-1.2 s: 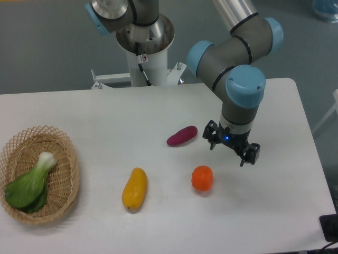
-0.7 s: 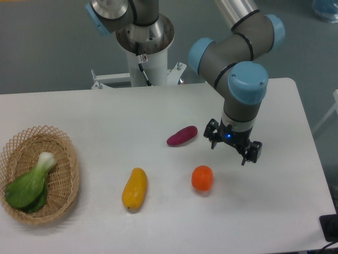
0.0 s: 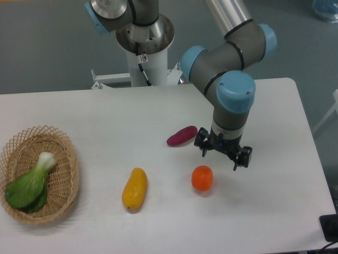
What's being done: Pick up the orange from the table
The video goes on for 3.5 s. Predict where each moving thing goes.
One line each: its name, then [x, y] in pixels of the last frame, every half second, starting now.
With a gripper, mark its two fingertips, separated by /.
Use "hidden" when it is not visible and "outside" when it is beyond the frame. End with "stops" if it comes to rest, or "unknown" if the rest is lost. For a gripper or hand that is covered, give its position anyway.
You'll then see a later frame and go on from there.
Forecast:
orange: [202, 178] [202, 178] [202, 178] [202, 178] [202, 178] [204, 179] [219, 174] [233, 170]
gripper: [234, 167]/[205, 154] [220, 170]/[193, 158] [217, 175]/[190, 165] [216, 177]/[189, 169] [213, 178]/[190, 172] [212, 178]/[195, 173] [229, 179]/[210, 175] [245, 168]/[226, 160]

